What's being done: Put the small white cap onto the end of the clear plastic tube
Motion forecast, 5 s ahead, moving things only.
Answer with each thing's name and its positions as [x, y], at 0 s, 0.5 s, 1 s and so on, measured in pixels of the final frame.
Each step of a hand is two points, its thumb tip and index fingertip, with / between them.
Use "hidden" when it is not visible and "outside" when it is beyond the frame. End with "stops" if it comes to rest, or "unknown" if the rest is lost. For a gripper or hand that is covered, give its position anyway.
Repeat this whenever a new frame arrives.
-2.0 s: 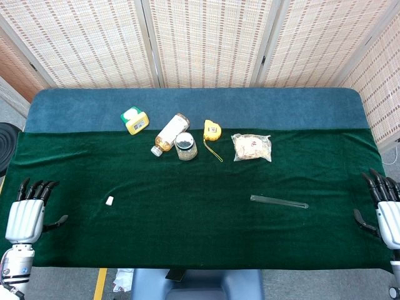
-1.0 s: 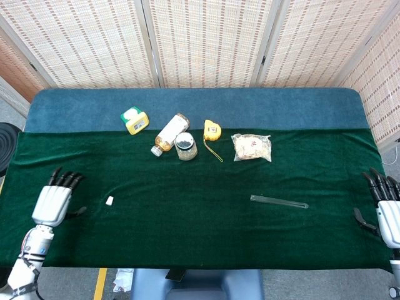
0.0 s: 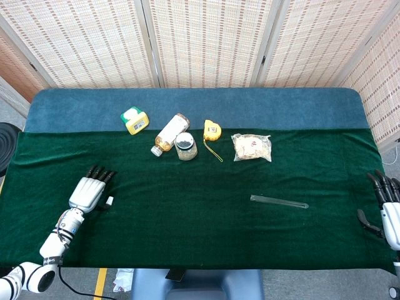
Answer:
small white cap: [109, 201] [109, 196] [111, 193] stops
left robot hand: [109, 204]/[116, 172] [107, 199]/[114, 166] [108, 195]/[115, 161] [110, 192]/[116, 159] [110, 193]/[117, 158] [106, 193]/[108, 165] [107, 193]/[110, 177] [108, 195]/[112, 182] [111, 196]/[114, 184] stops

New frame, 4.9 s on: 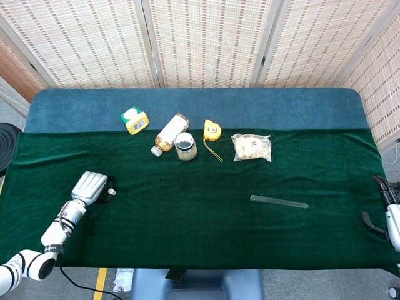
small white cap: [112, 191] [112, 191] [113, 188] [116, 187] [120, 191] [120, 196] [122, 197] [121, 197] [121, 197] [120, 197] [121, 193]
left robot hand: [111, 196]/[114, 186] [112, 195]/[114, 186] [112, 192]/[114, 183] [115, 190]/[116, 182] [118, 195]/[119, 186] [119, 200]/[120, 191] [120, 201]/[121, 192] [119, 201]/[121, 193] [119, 201]/[120, 193] [118, 201]/[120, 192] [118, 197]/[119, 188]
right robot hand: [364, 212]/[373, 177] [364, 212]/[373, 177] [357, 209]/[365, 174] [331, 205]/[333, 174] [291, 204]/[285, 182] [284, 209]/[280, 189] [285, 209]/[282, 193] [283, 207]/[280, 195] [281, 206]/[279, 196] [280, 205]/[278, 196] [274, 203]/[272, 194]

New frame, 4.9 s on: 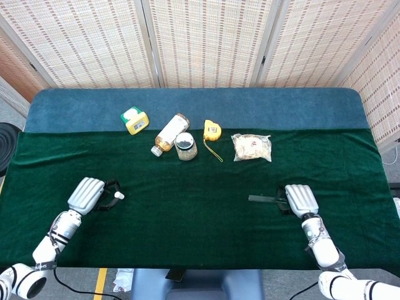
small white cap: [119, 195] [127, 187] [137, 183] [151, 184] [164, 185] [166, 185] [167, 185] [168, 185] [170, 186] [168, 186] [180, 192]
clear plastic tube: [277, 200] [252, 196] [227, 193] [208, 193] [201, 192] [200, 191] [200, 191] [199, 191] [198, 191] [198, 191] [209, 190]
left robot hand: [117, 199]/[118, 190] [124, 191]/[124, 182] [134, 187]/[134, 178] [147, 189]/[148, 179] [160, 190]/[161, 181] [162, 189]/[163, 180] [163, 189]/[164, 179] [165, 189]/[166, 180] [167, 191]/[168, 181] [166, 191]/[168, 181] [149, 189]/[151, 162]
right robot hand: [279, 204]/[277, 195] [253, 200]/[251, 191] [227, 197]/[226, 188] [207, 197]/[206, 189] [199, 196]/[198, 187] [197, 195]/[196, 187] [197, 195]/[196, 187] [195, 195]/[195, 187] [193, 196]/[192, 187] [193, 196]/[193, 187] [209, 194]/[208, 186]

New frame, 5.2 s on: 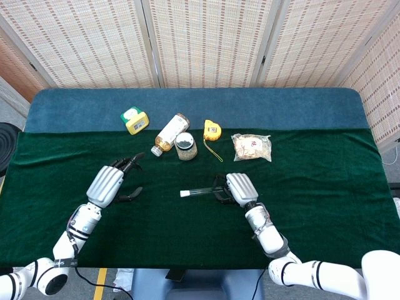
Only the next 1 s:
left robot hand: [142, 188]/[144, 154] [132, 191]/[134, 157] [110, 187]/[109, 154]
right robot hand: [216, 194]/[214, 186] [222, 194]/[217, 184] [238, 183]/[229, 167]

